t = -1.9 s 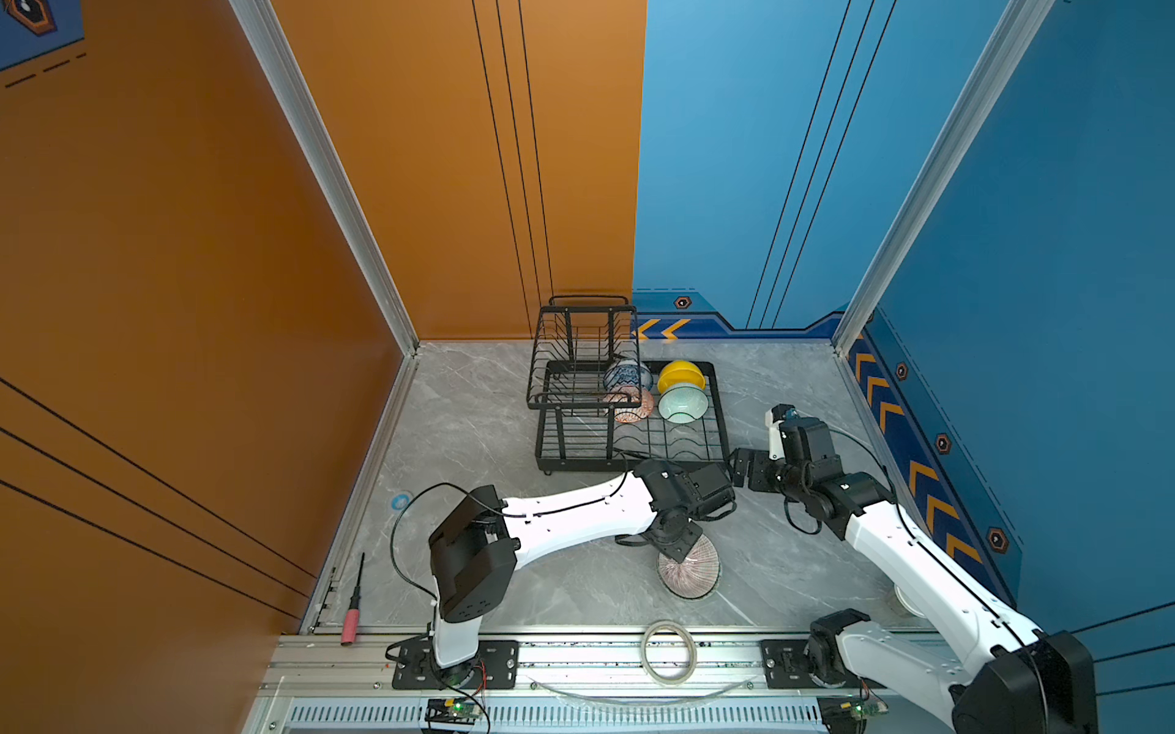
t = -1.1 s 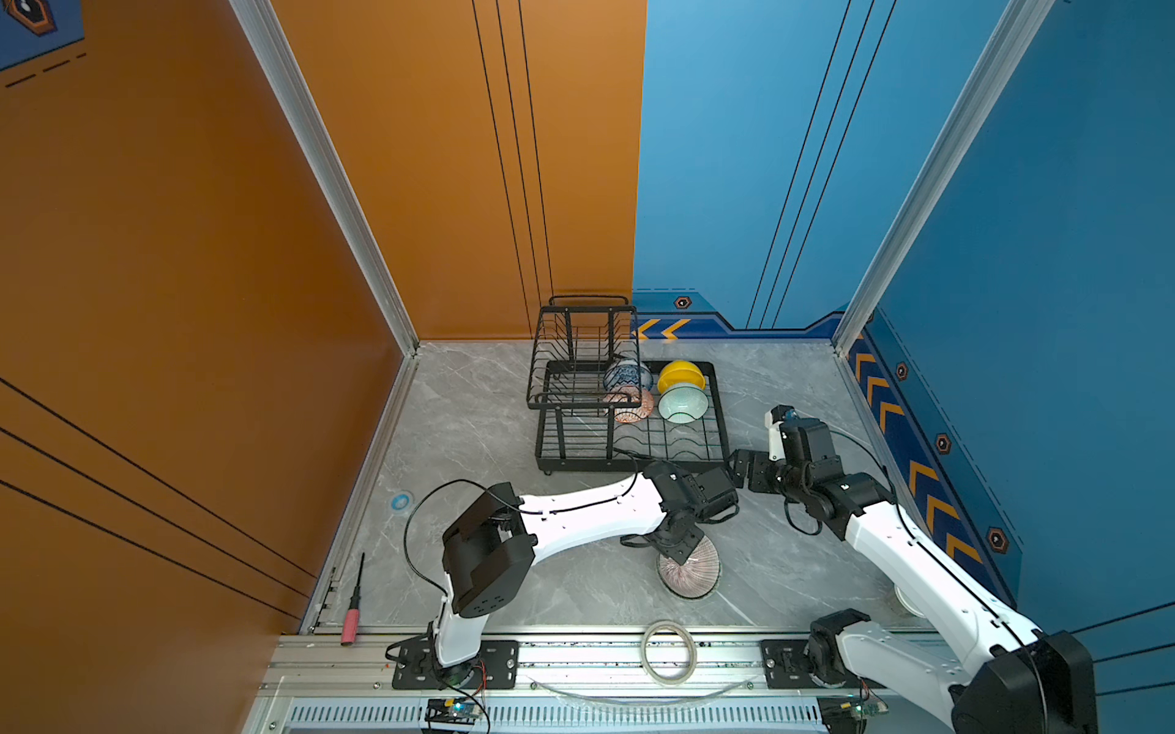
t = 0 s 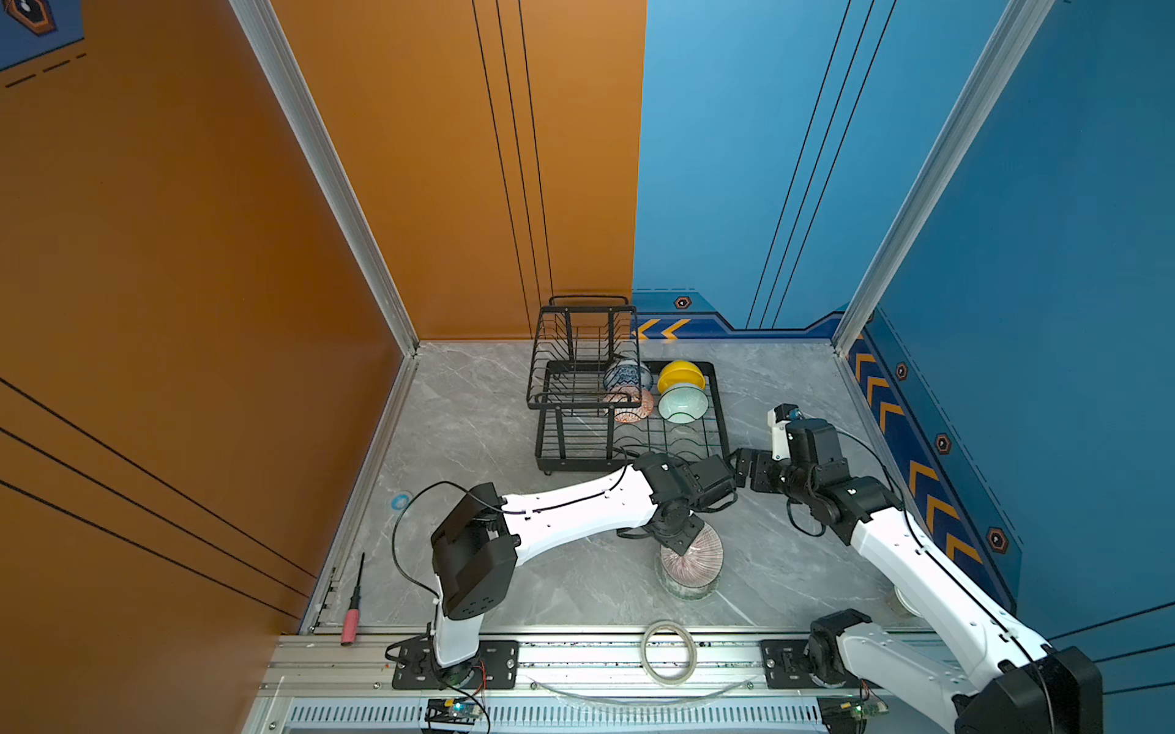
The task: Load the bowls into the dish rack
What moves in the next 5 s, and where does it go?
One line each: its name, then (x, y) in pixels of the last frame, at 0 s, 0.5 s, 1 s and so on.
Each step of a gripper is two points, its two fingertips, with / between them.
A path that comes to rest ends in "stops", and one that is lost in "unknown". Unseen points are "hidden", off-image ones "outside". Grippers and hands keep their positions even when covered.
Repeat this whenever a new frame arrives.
pink striped bowl: (690, 554) (680, 513) (670, 475) (671, 457) (674, 452) (675, 453) (670, 453) (666, 458) (664, 455) (663, 442) (660, 434)
robot's left gripper: (668, 530)/(670, 532) (655, 493)/(658, 495) (641, 460)/(644, 461) (638, 444)/(642, 446) (645, 438)/(649, 439) (647, 441)/(650, 442) (645, 440)/(654, 443) (612, 427)/(657, 451) (594, 436)/(639, 459) (587, 442)/(630, 462) (582, 441)/(625, 460)
robot's right gripper: (729, 460)/(775, 464) (722, 459)/(764, 459) (694, 469)/(731, 459) (683, 462)/(718, 458) (678, 454)/(702, 453) (683, 446)/(690, 446) (683, 446)/(689, 446) (679, 447)/(684, 445) (675, 437)/(679, 433) (668, 415)/(670, 410) (671, 406)/(673, 402)

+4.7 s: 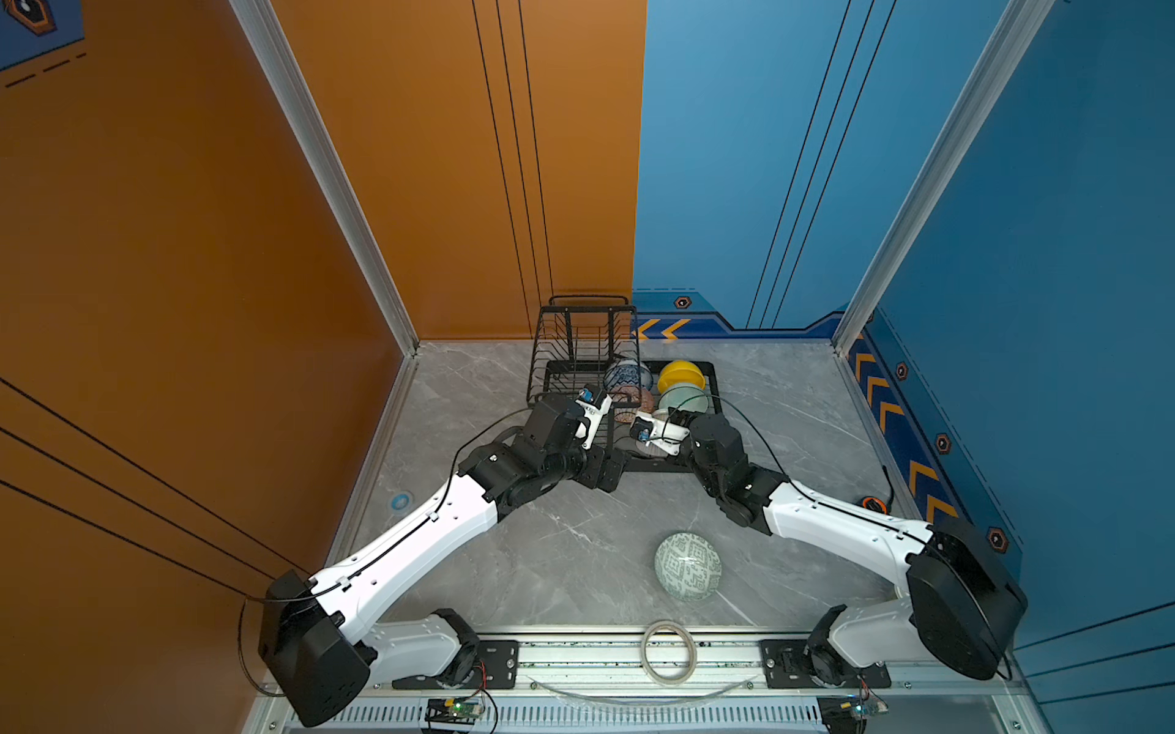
pink striped bowl: (663, 437) (657, 432) (652, 428) (647, 425) (642, 424) stops
robot's right gripper: (669, 413)/(672, 409) (677, 406)/(678, 402) (671, 411)/(672, 407) (662, 400)/(663, 396) (648, 396)/(649, 392) (639, 396)/(640, 392) (630, 403)/(631, 399) (632, 407)/(634, 403) (633, 410)/(636, 405) (632, 419)/(640, 401) (637, 426)/(649, 392)

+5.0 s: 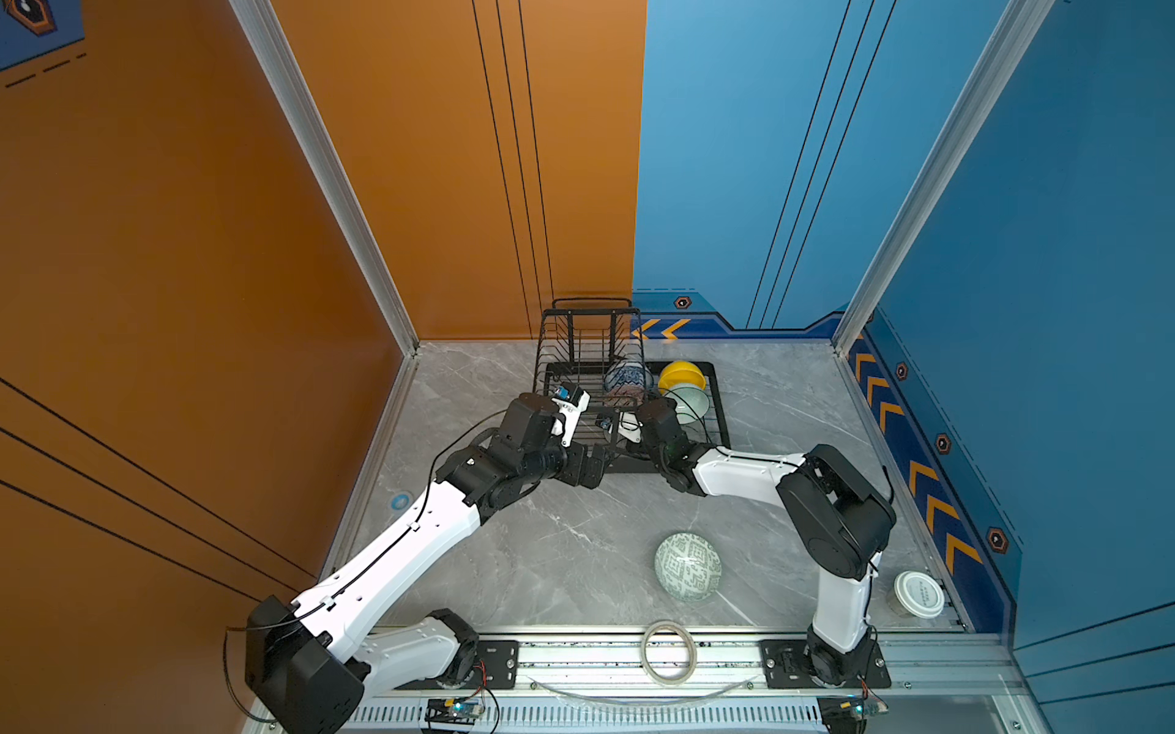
robot's left gripper: (569, 440)/(612, 456) (569, 439)/(612, 456) (568, 439)/(611, 455) (566, 447)/(609, 464) (565, 446)/(608, 462) (562, 447)/(606, 463) (564, 459)/(608, 476) (592, 492)/(635, 516) (618, 508)/(659, 534) (646, 525)/(684, 553) (652, 531)/(691, 558)
robot's right gripper: (636, 426)/(648, 392) (645, 425)/(655, 389) (653, 424)/(658, 387) (660, 428)/(664, 391) (673, 426)/(677, 388) (693, 434)/(702, 395) (710, 439)/(746, 403) (730, 446)/(779, 429) (717, 451)/(762, 438) stops

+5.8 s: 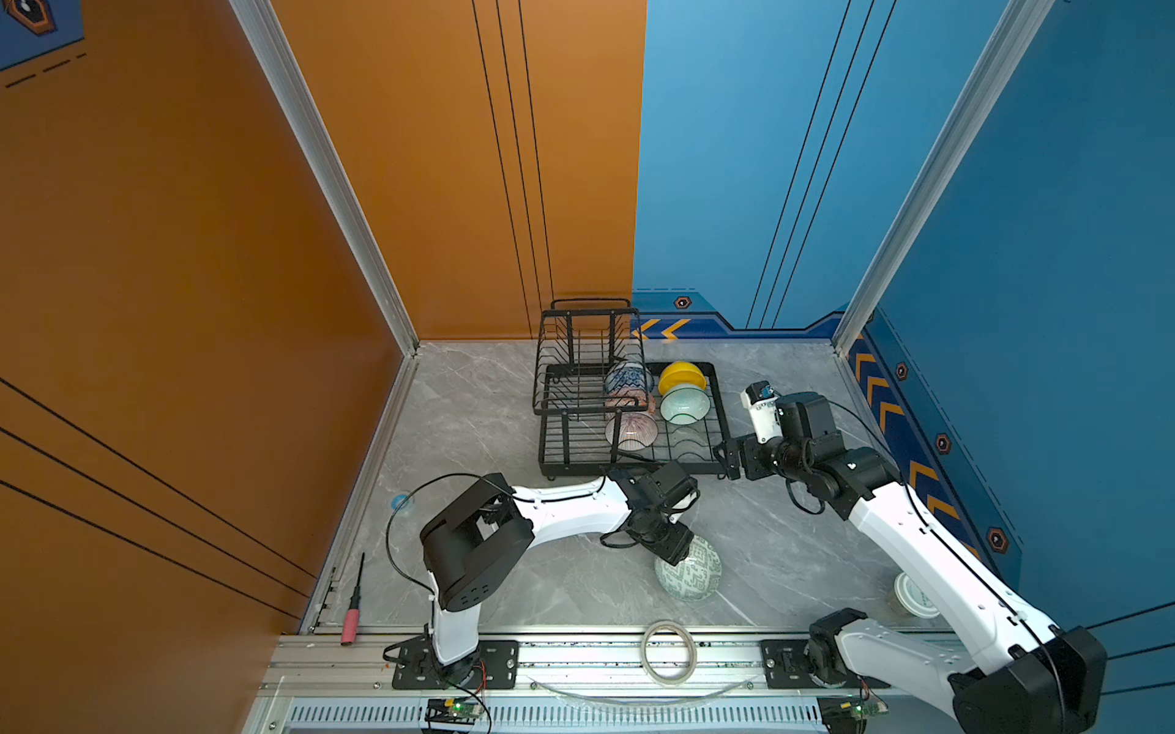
green patterned bowl: (688, 565) (688, 565) (691, 556) (683, 522) (676, 470) (671, 451) stops
robot's left gripper: (662, 542)/(687, 558) (669, 548)/(680, 555) (671, 547)/(674, 549) (661, 502)/(664, 504) (652, 447)/(655, 448) (647, 429)/(650, 430) (647, 430)/(650, 431) (646, 430)/(649, 431) (643, 429)/(646, 430) (640, 435)/(657, 441) (627, 437)/(674, 459)
robot's right gripper: (717, 450)/(763, 438) (719, 450)/(764, 438) (722, 449)/(769, 436) (719, 440)/(764, 429) (700, 433)/(743, 418) (676, 441)/(719, 427) (672, 432)/(706, 425) (675, 432)/(696, 428) (677, 437)/(684, 435) stops

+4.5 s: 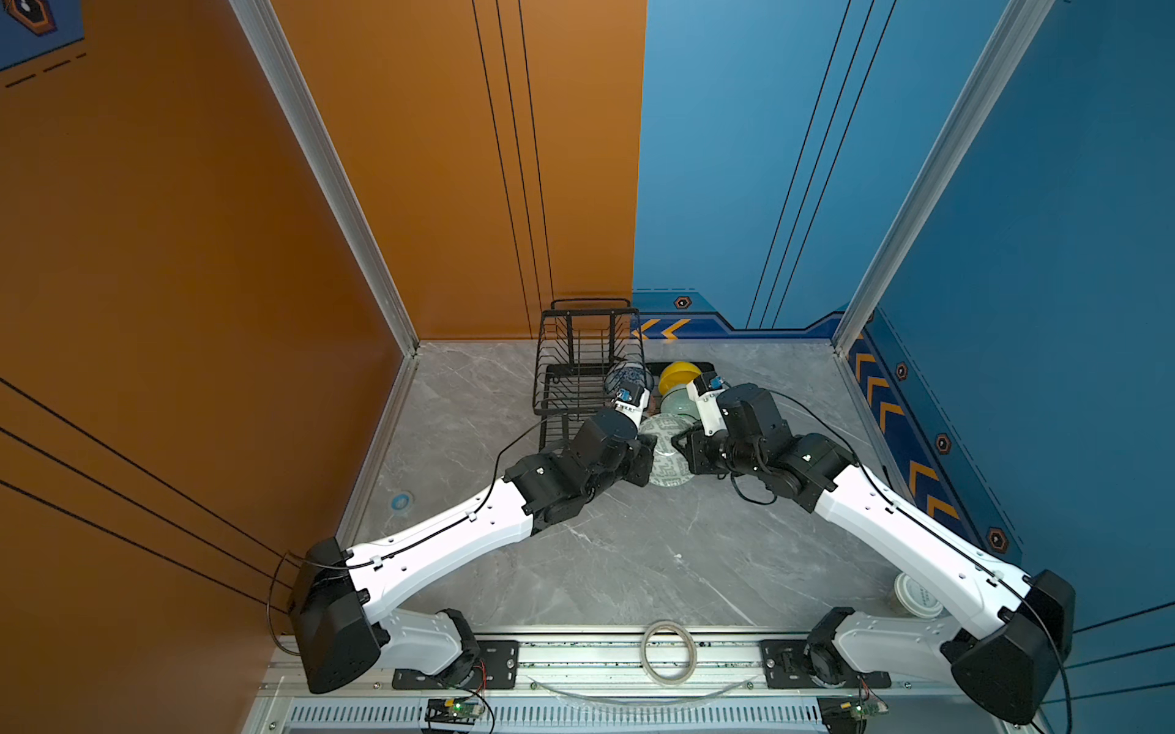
green patterned bowl: (668, 450) (672, 454) (684, 464) (694, 457) (694, 439) (692, 430) (690, 425) (686, 424) (685, 423) (687, 428) (689, 434)
robot's left gripper: (640, 435)/(657, 441) (627, 437)/(674, 459) (605, 436)/(652, 458) (600, 441)/(647, 462) (596, 440)/(643, 460) (592, 439)/(639, 457) stops
robot's right gripper: (676, 440)/(683, 439) (683, 443)/(690, 441) (699, 449)/(705, 445) (708, 434)/(713, 430) (716, 408)/(720, 404) (707, 406)/(710, 402) (700, 408)/(702, 404) (698, 406)/(700, 402) (694, 405)/(696, 402) (695, 413)/(697, 410) (696, 421)/(697, 417)

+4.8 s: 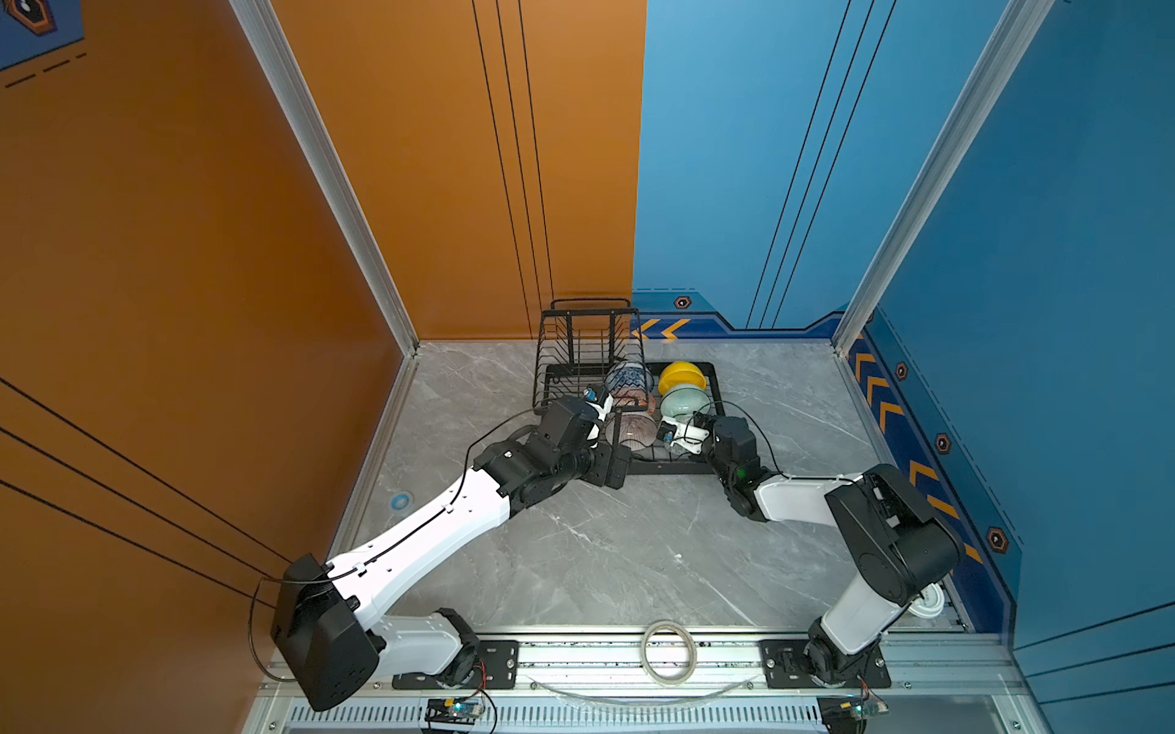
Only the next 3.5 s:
robot's left gripper: (586, 442)/(631, 458) (585, 441)/(630, 456) (584, 440)/(630, 456) (584, 440)/(630, 455) (582, 441)/(627, 457) (579, 438)/(625, 455) (526, 434)/(577, 450) (447, 461)/(498, 453)
robot's right gripper: (695, 417)/(697, 414) (695, 423)/(697, 419) (694, 431)/(698, 419) (693, 435)/(703, 409) (692, 440)/(706, 407) (698, 445)/(718, 404) (716, 440)/(752, 405) (768, 458)/(821, 457)

